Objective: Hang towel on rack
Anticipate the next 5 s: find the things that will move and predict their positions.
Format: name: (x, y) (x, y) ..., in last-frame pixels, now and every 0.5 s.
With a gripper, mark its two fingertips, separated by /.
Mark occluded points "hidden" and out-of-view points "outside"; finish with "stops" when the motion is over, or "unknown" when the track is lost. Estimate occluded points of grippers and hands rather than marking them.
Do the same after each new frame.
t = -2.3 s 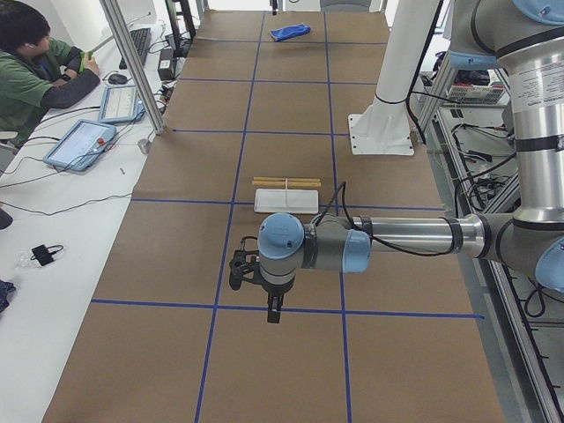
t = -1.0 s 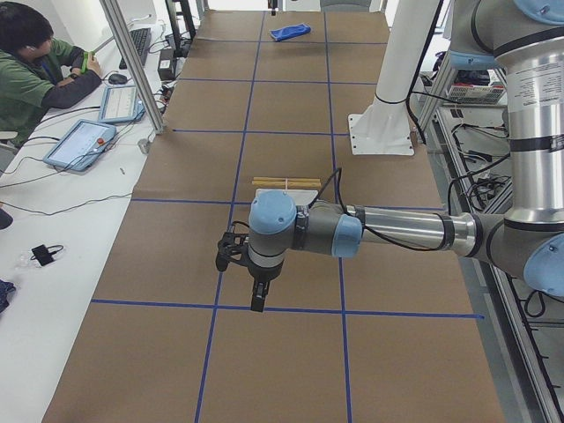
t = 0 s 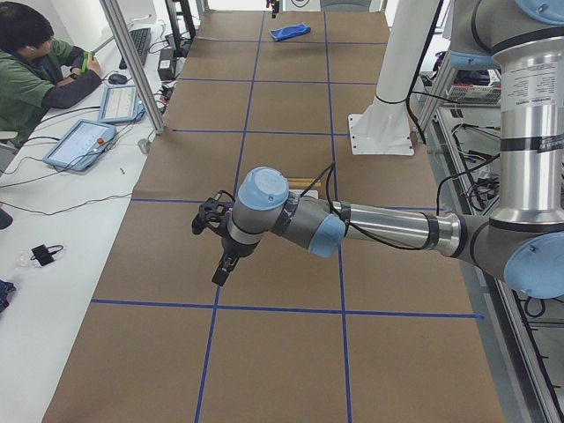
blue towel: (290, 32) (290, 32) (290, 32) (290, 32) (290, 32) (290, 32) (284, 33) (275, 35) (261, 38) (260, 59) (258, 80)
robot's left gripper: (217, 279)/(233, 251) (216, 276)/(232, 249) (216, 276)/(232, 248) (216, 276)/(232, 248) (216, 276)/(232, 248) (216, 276)/(232, 249) (216, 276)/(232, 248) (212, 267)/(230, 241) (205, 227)/(223, 201) (210, 183)/(221, 157) (230, 153)/(228, 127)
robot's right gripper: (277, 21)/(270, 11) (281, 32)/(274, 23) (283, 34)/(276, 25) (283, 36)/(277, 28) (282, 36)/(278, 31) (279, 34)/(279, 34) (274, 31)/(274, 31) (266, 24)/(266, 24) (254, 20)/(254, 20) (246, 33)/(246, 32) (253, 60)/(252, 59)

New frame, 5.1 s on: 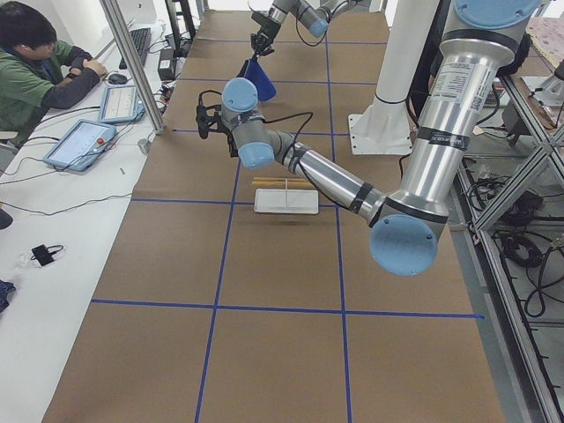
blue towel: (258, 83) (265, 92) (271, 101) (278, 110) hidden hidden hidden hidden (278, 119) (271, 135) (264, 150)
robot's left gripper: (233, 149)/(230, 123) (250, 132)/(241, 109) (261, 123)/(249, 103) (265, 117)/(251, 99) (271, 115)/(257, 97) (272, 112)/(259, 96) (266, 104)/(264, 101) (265, 103)/(264, 102) (263, 100)/(263, 100) (262, 109)/(262, 108) (259, 133)/(259, 133)
robot's right gripper: (254, 63)/(254, 63) (266, 81)/(266, 80) (273, 85)/(272, 85) (275, 88)/(275, 88) (274, 89)/(274, 88) (273, 88)/(273, 88) (273, 88)/(273, 88) (274, 88)/(273, 87) (277, 89)/(267, 79) (261, 72)/(251, 62) (243, 61)/(238, 52)

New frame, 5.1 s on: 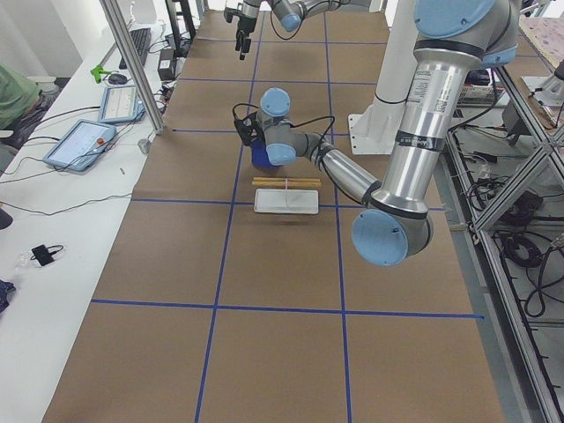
blue towel: (264, 152) (264, 163) (265, 174) (266, 184) (265, 185) stops
robot's left gripper: (259, 138)/(259, 138) (259, 168)/(259, 168) (259, 182)/(259, 181) (260, 189)/(260, 189) (260, 204)/(258, 196) (255, 228)/(254, 203) (235, 284)/(246, 257) (246, 331)/(257, 300) (256, 341)/(264, 308) (258, 326)/(265, 294) (257, 321)/(264, 289)
robot's right gripper: (241, 60)/(237, 51) (237, 49)/(233, 39) (239, 36)/(234, 26) (245, 31)/(240, 22) (252, 24)/(247, 15) (258, 16)/(253, 8) (265, 8)/outside (271, 7)/outside stops

